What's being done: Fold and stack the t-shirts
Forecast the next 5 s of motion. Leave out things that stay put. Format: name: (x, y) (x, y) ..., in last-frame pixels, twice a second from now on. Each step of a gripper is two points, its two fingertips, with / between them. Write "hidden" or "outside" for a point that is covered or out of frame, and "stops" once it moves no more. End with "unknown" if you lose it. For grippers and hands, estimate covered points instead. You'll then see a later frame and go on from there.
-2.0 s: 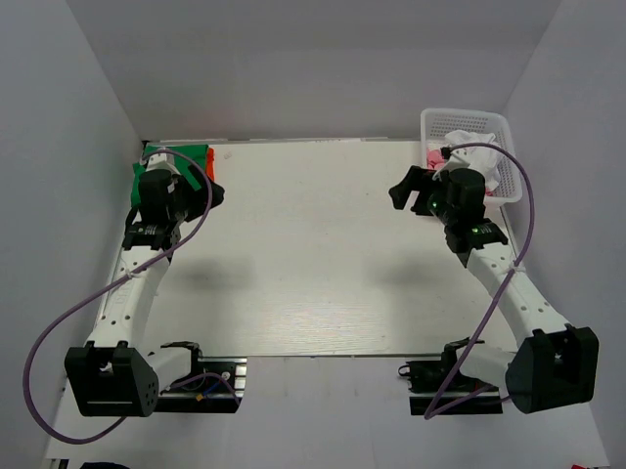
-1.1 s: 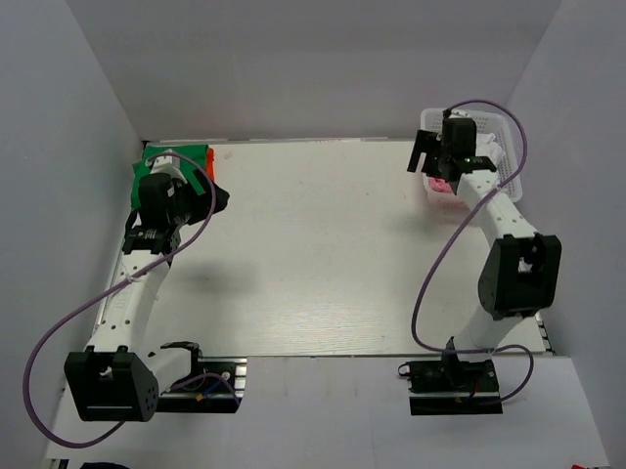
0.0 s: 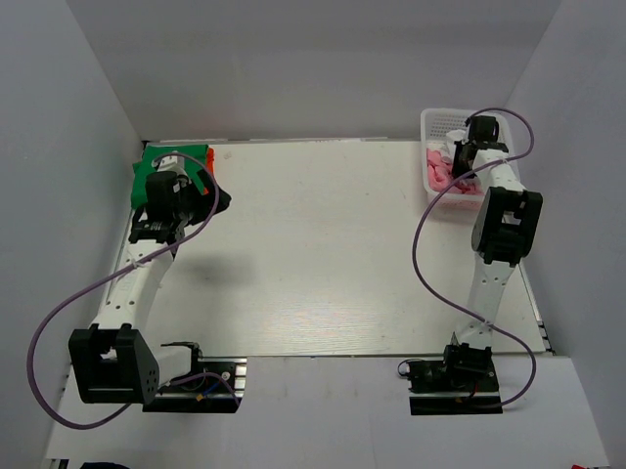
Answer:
white t-shirt: (473, 159) (487, 115) (505, 53) (489, 102) (475, 164) (475, 164) (476, 163) (470, 159) (416, 141) (371, 158) (336, 213)
pink t-shirt: (453, 174) (458, 154) (466, 124) (460, 150) (451, 170) stops
robot's left gripper: (202, 208)/(229, 196) (202, 206)/(229, 195) (201, 204)/(228, 193) (201, 204)/(228, 193) (203, 205)/(230, 194) (209, 214)/(235, 202) (210, 214)/(236, 202) (207, 208)/(233, 197) (205, 197)/(232, 187) (201, 203)/(227, 190) (217, 247)/(240, 230)
robot's right gripper: (458, 176)/(459, 176) (483, 121)/(485, 122) (515, 61)/(518, 62) (476, 115)/(509, 119) (476, 124)/(508, 130) (474, 157)/(502, 166) (479, 160)/(481, 160) (496, 131)/(496, 131) (478, 22)/(478, 22) (379, 110)/(379, 110) (377, 204)/(401, 206)

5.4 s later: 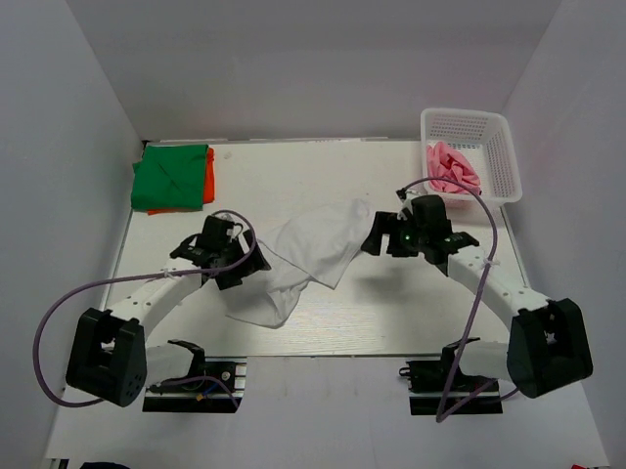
white t-shirt: (309, 256) (309, 256) (311, 255) (313, 254) (307, 241) (318, 204) (312, 201) (301, 231) (302, 266) (306, 264) (309, 263)
robot's left gripper: (241, 281)/(268, 267) (216, 323)/(244, 306) (227, 325)/(243, 315) (257, 301)/(257, 301) (240, 247)/(240, 247) (212, 164)/(212, 164) (139, 134)/(139, 134) (170, 94)/(170, 94) (248, 169)/(264, 165) (239, 188)/(267, 179) (242, 236)/(270, 228)
robot's right gripper: (362, 247)/(387, 248) (338, 285)/(363, 276) (326, 289)/(350, 277) (334, 278)/(336, 277) (344, 230)/(344, 230) (414, 144)/(414, 144) (499, 109)/(499, 109) (466, 126)/(466, 126) (407, 184)/(407, 184) (384, 184)/(414, 187) (375, 236)/(403, 240)

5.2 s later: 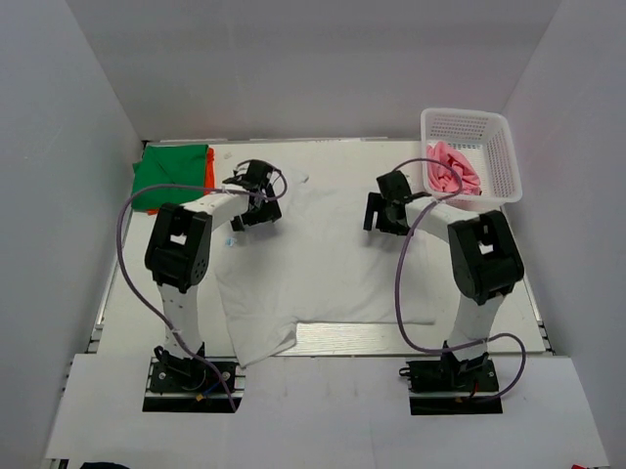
white t-shirt: (311, 262) (307, 229) (307, 228) (307, 228) (307, 228) (307, 229) (311, 230) (317, 232) (320, 231) (317, 224) (316, 220)
robot's left gripper: (244, 228)/(271, 220) (239, 194)/(265, 184) (228, 245)/(256, 231) (228, 327)/(251, 308) (244, 310)/(244, 310) (242, 314)/(242, 314) (241, 322)/(241, 322) (238, 316)/(238, 316) (253, 244)/(253, 244) (261, 199)/(261, 199) (266, 188)/(272, 187)
robot's right gripper: (370, 229)/(397, 233) (362, 195)/(388, 198) (378, 207)/(406, 213) (389, 235)/(417, 247) (397, 254)/(425, 265) (409, 273)/(423, 279) (418, 290)/(418, 290) (423, 308)/(423, 308) (417, 274)/(417, 274) (419, 244)/(419, 244) (424, 245)/(424, 245)

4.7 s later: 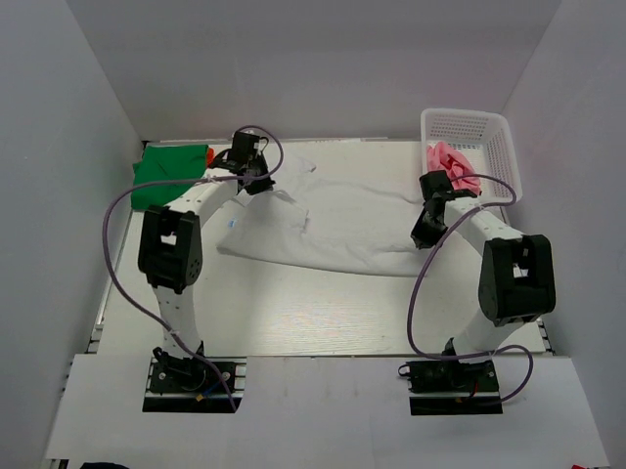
white t-shirt: (315, 221) (317, 219) (317, 220) (316, 234) (318, 258) (318, 267) stops
robot's left gripper: (270, 187)/(270, 187) (253, 183)/(280, 175) (244, 231)/(271, 221) (228, 275)/(254, 260) (216, 254)/(243, 237) (231, 193)/(257, 182) (247, 188)/(255, 186) (248, 195)/(248, 195) (247, 193)/(247, 193) (249, 202)/(249, 202) (246, 204)/(246, 204)
robot's right gripper: (420, 246)/(420, 246) (419, 239)/(434, 248) (399, 241)/(425, 254) (395, 260)/(421, 273) (404, 244)/(432, 257) (406, 219)/(434, 231) (411, 216)/(440, 228) (404, 210)/(430, 221) (392, 203)/(416, 212) (392, 201)/(414, 211) (394, 198)/(409, 206)

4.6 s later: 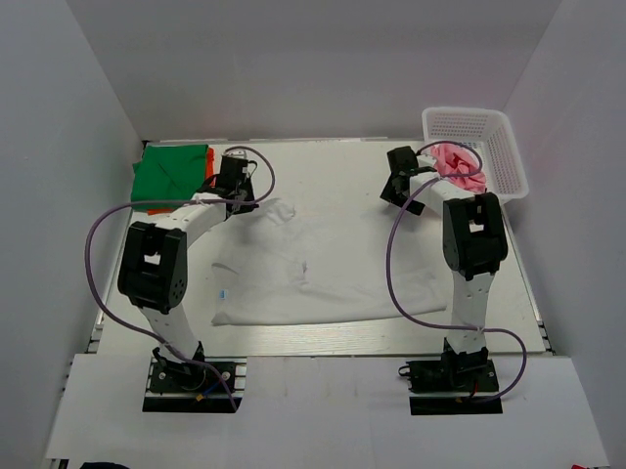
white t-shirt: (318, 267) (319, 267) (321, 267) (322, 273) (324, 281) (326, 285) (327, 285) (327, 276) (322, 258) stops
robot's left gripper: (249, 205)/(249, 205) (246, 204)/(246, 204) (243, 205)/(243, 205) (232, 226)/(232, 226) (218, 246)/(218, 246) (208, 302)/(228, 282) (226, 279)/(249, 258) (250, 249)/(273, 231) (304, 166)/(322, 153) (334, 167)/(351, 157) (327, 162)/(347, 155)
robot's right gripper: (393, 201)/(414, 211) (396, 200)/(407, 205) (402, 210)/(402, 210) (415, 213)/(415, 213) (417, 230)/(417, 230) (413, 258)/(429, 264) (389, 239)/(417, 248) (371, 266)/(398, 273) (333, 335)/(353, 322) (318, 358)/(331, 336) (323, 345)/(339, 323)

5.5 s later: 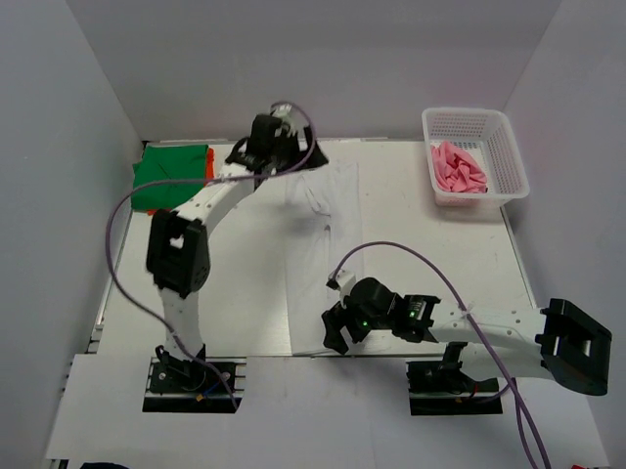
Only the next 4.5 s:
robot's left gripper: (301, 164)/(326, 160) (246, 264)/(272, 254) (221, 280)/(246, 264) (218, 285)/(244, 269) (221, 286)/(246, 271) (221, 287)/(247, 271) (222, 288)/(248, 273) (243, 289)/(268, 275) (263, 337)/(286, 326) (274, 353)/(296, 349)
robot's right gripper: (324, 343)/(342, 323) (320, 350)/(338, 329) (307, 354)/(321, 332) (304, 344)/(317, 322) (316, 351)/(334, 332) (307, 352)/(321, 331) (298, 350)/(311, 328) (312, 331)/(332, 310) (342, 344)/(367, 334) (345, 340)/(357, 337)

